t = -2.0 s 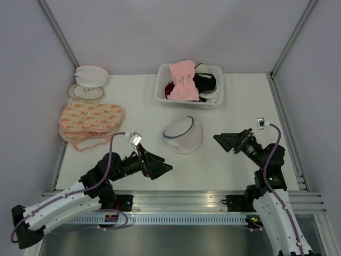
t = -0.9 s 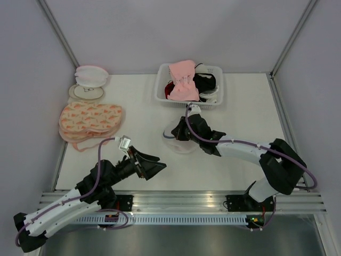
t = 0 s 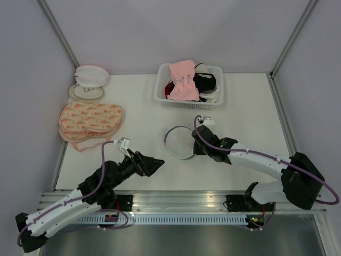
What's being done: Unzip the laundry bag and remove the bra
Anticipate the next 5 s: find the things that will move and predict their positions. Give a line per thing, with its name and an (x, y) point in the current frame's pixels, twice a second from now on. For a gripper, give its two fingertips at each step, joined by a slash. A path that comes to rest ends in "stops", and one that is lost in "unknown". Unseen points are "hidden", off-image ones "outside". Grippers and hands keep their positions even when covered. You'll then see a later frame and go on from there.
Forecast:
robot's left gripper: (155, 158)/(164, 160) (155, 163)/(168, 163) (165, 155)/(178, 158) (181, 155)/(181, 155) (184, 147)/(184, 147) (181, 148)/(181, 148) (182, 150)/(182, 150) (183, 150)/(183, 150) (182, 152)/(182, 152) (181, 152)/(181, 152) (172, 152)/(172, 152)
robot's right gripper: (195, 147)/(195, 147) (199, 149)/(199, 149) (197, 150)/(197, 150) (202, 152)/(202, 152) (204, 155)/(204, 155) (194, 154)/(204, 153) (186, 152)/(193, 153) (185, 149)/(191, 150) (192, 146)/(192, 146) (198, 146)/(198, 146) (199, 151)/(199, 151)

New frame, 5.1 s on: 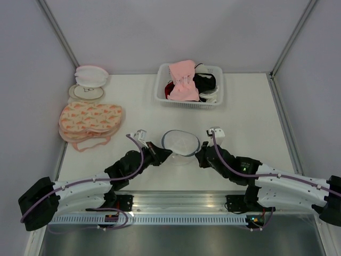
white mesh laundry bag with blue zipper: (181, 147) (187, 143) (190, 143) (188, 145) (186, 146) (190, 144) (207, 144) (204, 145) (200, 148) (189, 145) (193, 138)
robot's left gripper: (171, 150)/(171, 150) (174, 137)/(181, 137) (175, 149)/(183, 148) (183, 155)/(187, 154) (182, 153)/(182, 153) (180, 146)/(180, 146) (180, 132)/(190, 131) (179, 151)/(188, 149) (186, 151)/(186, 151) (178, 144)/(178, 144) (182, 128)/(182, 128)
robot's right gripper: (196, 154)/(196, 154) (193, 160)/(193, 160) (190, 158)/(190, 158) (186, 160)/(186, 160) (197, 162)/(197, 162) (204, 158)/(204, 158) (193, 158)/(193, 158) (188, 159)/(188, 159) (188, 160)/(188, 160) (202, 162)/(202, 162) (206, 153)/(206, 153)

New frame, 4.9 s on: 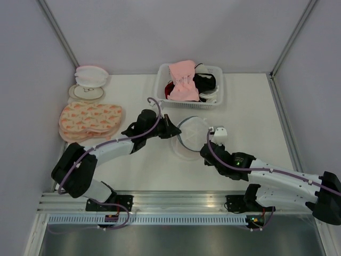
white mesh laundry bag with blue zipper: (191, 138) (206, 140) (202, 146) (198, 148) (186, 145) (185, 141) (184, 140) (192, 143) (191, 143) stops
robot's left gripper: (180, 131)/(180, 131) (177, 126)/(188, 125) (186, 146)/(195, 147) (191, 146)/(191, 146) (184, 140)/(184, 140) (181, 139)/(181, 139) (178, 139)/(178, 139) (167, 141)/(176, 141) (163, 152)/(174, 151) (173, 147)/(181, 147) (179, 147)/(179, 147)
robot's right gripper: (207, 153)/(207, 153) (196, 156)/(196, 156) (188, 157)/(188, 157) (187, 161)/(187, 161) (195, 166)/(195, 166) (208, 154)/(208, 154) (208, 150)/(208, 150) (217, 152)/(219, 152) (210, 149)/(230, 150) (200, 144)/(219, 145) (190, 142)/(209, 141)

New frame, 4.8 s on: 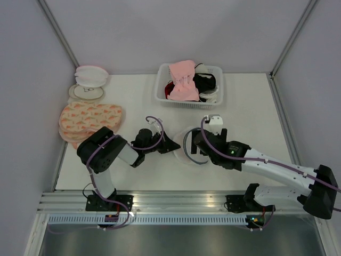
white mesh laundry bag with blue zipper: (192, 146) (192, 146) (194, 150) (198, 154) (200, 155) (200, 156) (200, 156) (203, 156) (215, 155) (210, 156) (210, 157)
pale peach bra: hidden hidden (191, 150) (189, 151) (188, 151) (187, 152) (187, 152) (197, 148) (209, 146) (205, 146) (204, 145)
robot's left gripper: (180, 146)/(180, 146) (180, 144)/(180, 144) (178, 148)/(178, 148) (176, 151)/(176, 151) (176, 151)/(176, 151) (175, 153)/(175, 153) (175, 153)/(175, 153) (182, 148)/(182, 148) (176, 153)/(179, 152) (176, 157)/(180, 154) (176, 157)/(181, 154)
robot's right gripper: (194, 143)/(214, 142) (183, 140)/(201, 138) (216, 139)/(236, 143) (210, 142)/(228, 144) (187, 149)/(201, 147) (188, 150)/(198, 148) (189, 152)/(189, 152) (206, 146)/(206, 146) (216, 144)/(216, 144) (208, 142)/(208, 142) (205, 141)/(205, 141)

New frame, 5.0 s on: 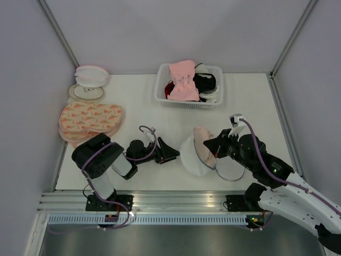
white mesh laundry bag with blue zipper: (210, 157) (208, 159) (206, 160) (207, 161) (208, 161) (207, 162) (207, 162) (207, 161) (206, 161) (205, 160) (202, 153)
pale peach bra: (204, 145) (205, 144) (204, 138) (203, 119) (194, 79) (200, 76) (205, 78) stops
robot's left gripper: (176, 157)/(181, 153) (171, 159)/(176, 154) (172, 155)/(176, 150) (179, 156)/(185, 152) (181, 160)/(186, 155) (179, 161)/(184, 157) (179, 162)/(184, 157) (178, 161)/(183, 157) (175, 151)/(178, 151) (172, 152)/(176, 153) (171, 152)/(175, 153)
robot's right gripper: (205, 141)/(205, 141) (209, 140)/(209, 140) (212, 138)/(212, 138) (211, 116)/(211, 116) (203, 76)/(203, 76) (203, 76)/(211, 78) (231, 64)/(248, 70) (238, 137)/(254, 146) (228, 158)/(244, 166) (230, 165)/(239, 170) (232, 156)/(232, 156)

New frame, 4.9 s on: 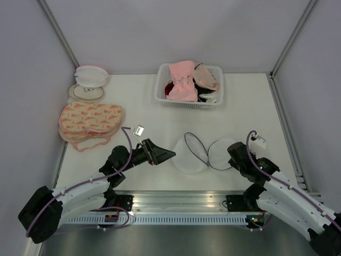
white mesh laundry bag with blue zipper: (205, 154) (176, 147) (177, 138) (180, 128) (177, 131) (172, 141) (169, 149) (170, 152) (170, 152) (172, 149) (145, 123)
robot's left gripper: (171, 152)/(175, 153) (164, 152)/(168, 154) (153, 154)/(158, 156) (153, 155)/(158, 156) (142, 152)/(148, 153) (127, 148)/(135, 147) (129, 150)/(137, 150) (136, 147)/(145, 146) (157, 150)/(169, 146) (169, 148)/(175, 145) (148, 119)/(148, 119)
robot's right gripper: (233, 159)/(233, 159) (202, 140)/(202, 140) (208, 127)/(208, 127) (203, 124)/(203, 124) (190, 126)/(190, 126) (186, 146)/(186, 146) (174, 162)/(188, 154) (199, 146)/(222, 143) (212, 143)/(233, 144) (210, 148)/(231, 149) (205, 153)/(225, 151)

